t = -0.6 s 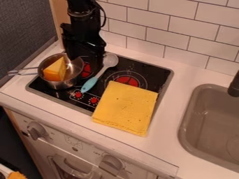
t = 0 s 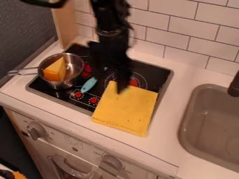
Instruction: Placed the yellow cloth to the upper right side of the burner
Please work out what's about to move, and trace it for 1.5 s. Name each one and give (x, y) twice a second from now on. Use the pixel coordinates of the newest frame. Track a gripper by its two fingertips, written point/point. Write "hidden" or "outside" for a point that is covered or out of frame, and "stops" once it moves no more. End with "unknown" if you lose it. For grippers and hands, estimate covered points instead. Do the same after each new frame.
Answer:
yellow cloth: (125, 107) (128, 105) (141, 91) (155, 78)
black robot gripper: (97, 79)/(119, 93) (115, 102)/(137, 117) (133, 88)/(154, 102) (151, 74)/(170, 86)

